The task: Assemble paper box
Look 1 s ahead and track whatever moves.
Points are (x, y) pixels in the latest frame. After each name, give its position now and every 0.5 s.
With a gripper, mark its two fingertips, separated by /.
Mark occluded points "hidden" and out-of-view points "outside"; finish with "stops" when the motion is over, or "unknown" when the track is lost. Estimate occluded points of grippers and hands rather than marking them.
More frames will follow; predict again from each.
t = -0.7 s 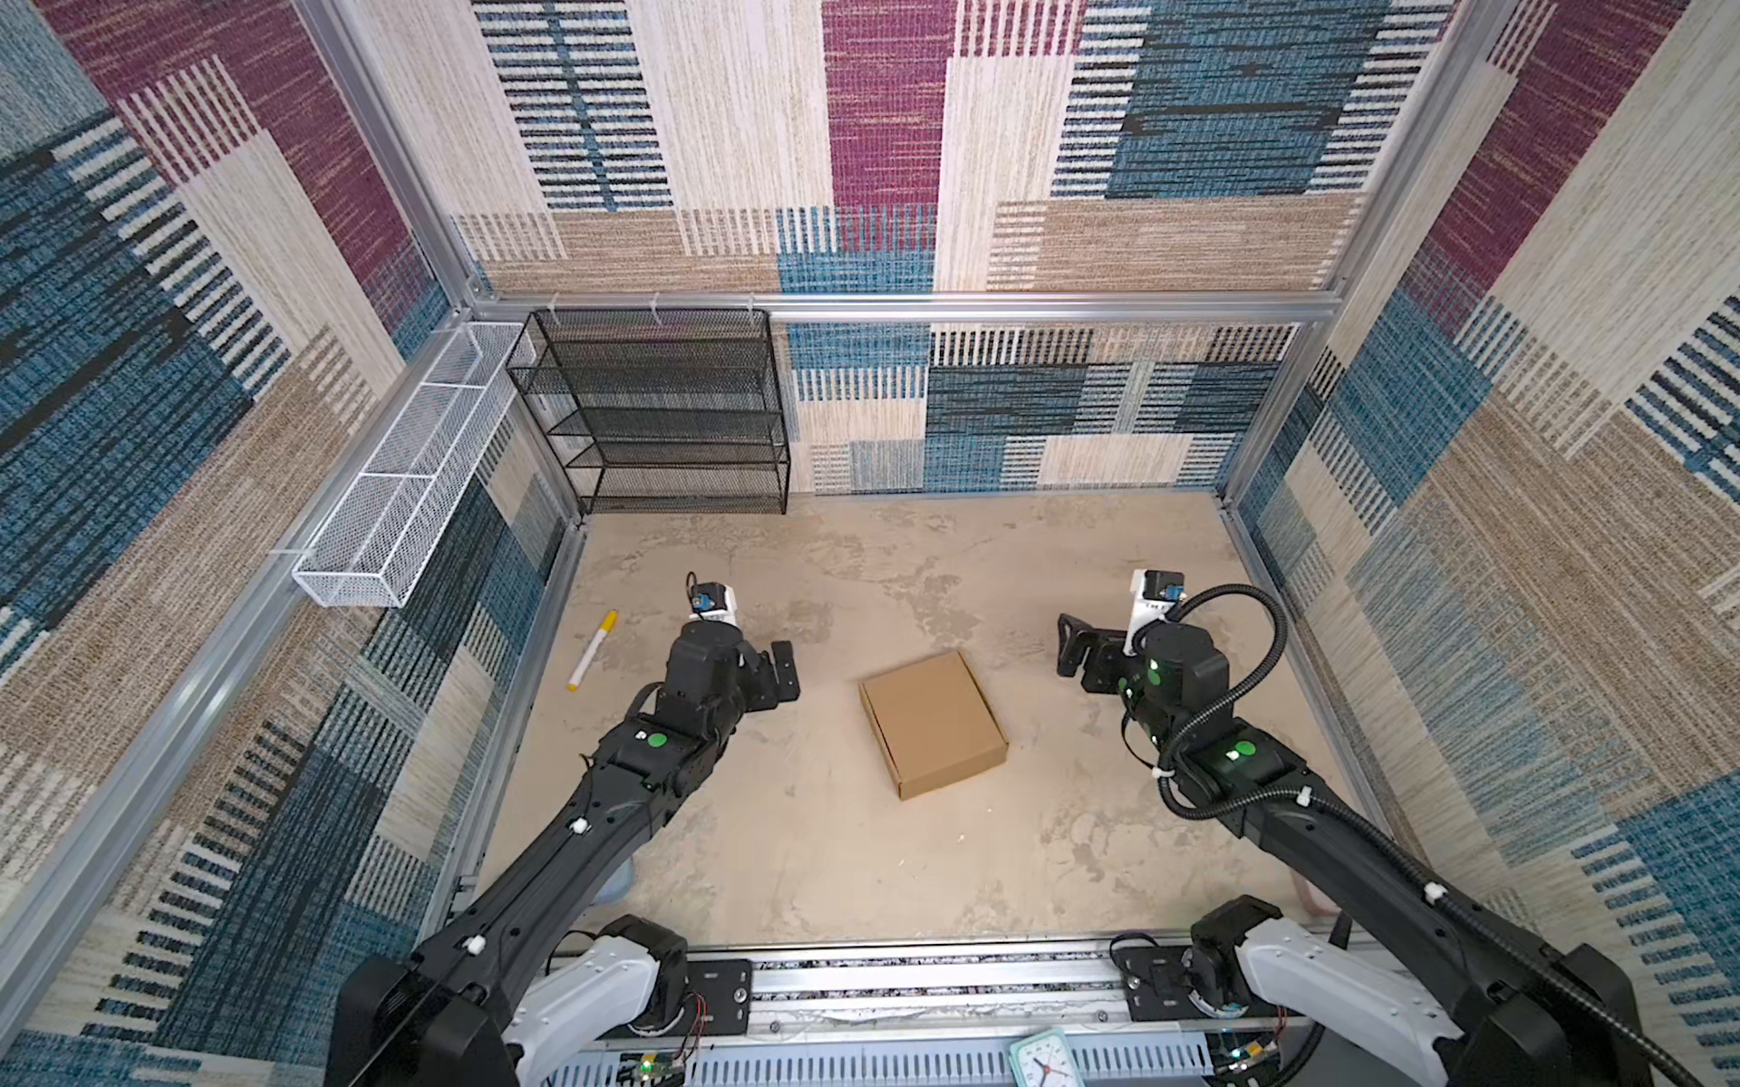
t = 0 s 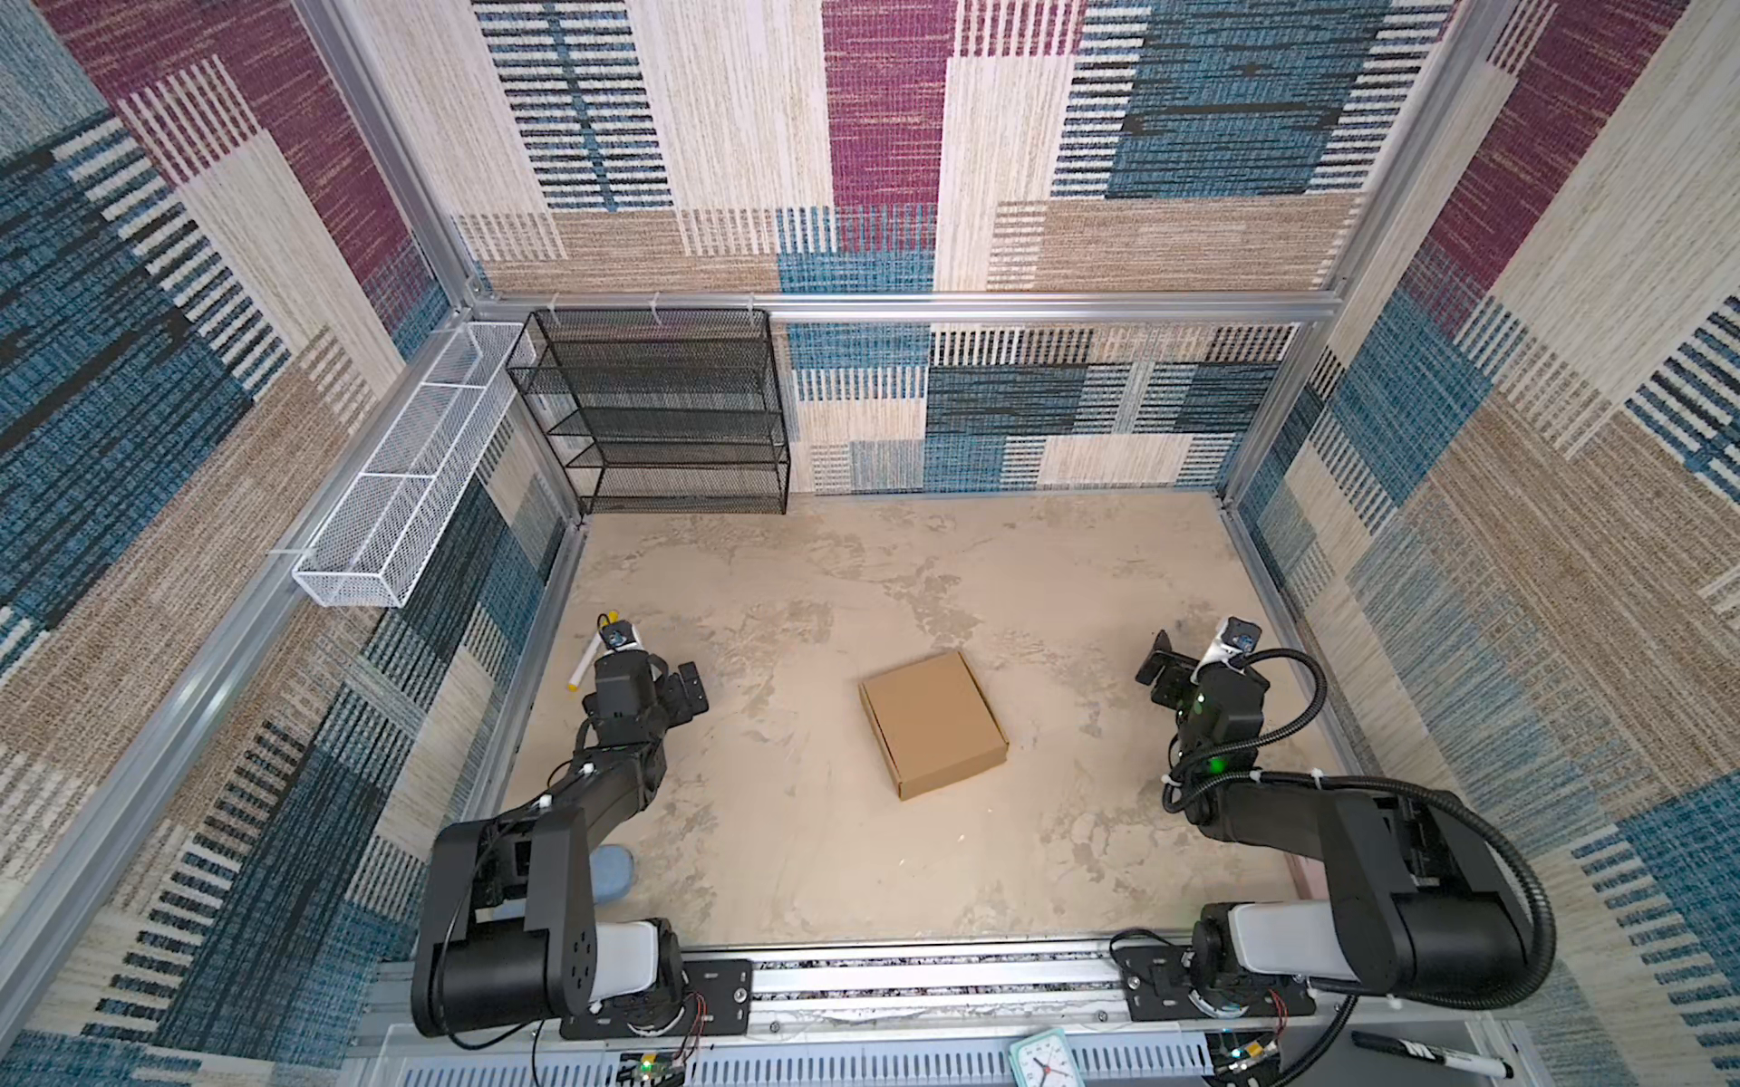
robot's left gripper: (619, 692)/(686, 672) (652, 667)/(718, 659) (648, 660)/(715, 651)

